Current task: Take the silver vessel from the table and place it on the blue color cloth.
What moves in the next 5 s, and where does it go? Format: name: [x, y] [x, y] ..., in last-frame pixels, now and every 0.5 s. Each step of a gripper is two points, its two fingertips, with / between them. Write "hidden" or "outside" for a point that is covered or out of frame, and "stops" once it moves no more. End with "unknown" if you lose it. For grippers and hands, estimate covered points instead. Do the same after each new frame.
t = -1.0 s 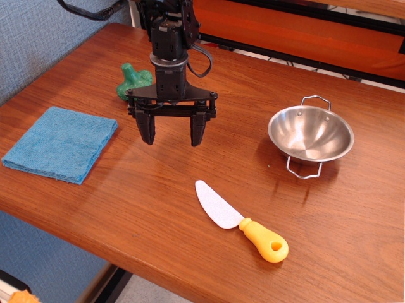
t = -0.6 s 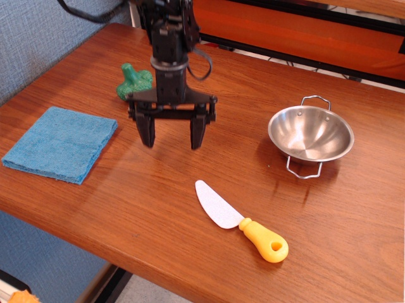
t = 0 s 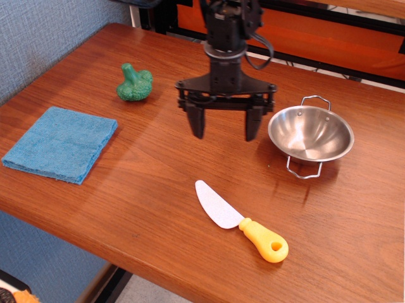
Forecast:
silver two-handled bowl: [311, 135] [311, 135] [311, 135] [311, 135] [318, 131] [290, 123] [223, 118] [126, 130] [53, 128] stops
black robot gripper: [199, 138]/[249, 140] [241, 137]/[290, 136] [249, 144]/[297, 140] [262, 149]/[293, 144] [279, 149]/[293, 143] [251, 141]/[263, 134] [182, 140]/[192, 131] [91, 160]/[102, 146] [26, 160]/[34, 143] [27, 155]/[39, 139] [28, 158]/[58, 138]

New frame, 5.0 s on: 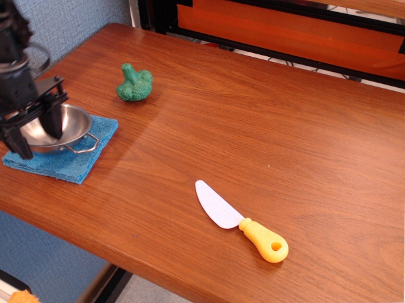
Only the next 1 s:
black robot gripper: [28, 158]/[58, 138] [41, 124]/[89, 113] [115, 103]/[168, 98]

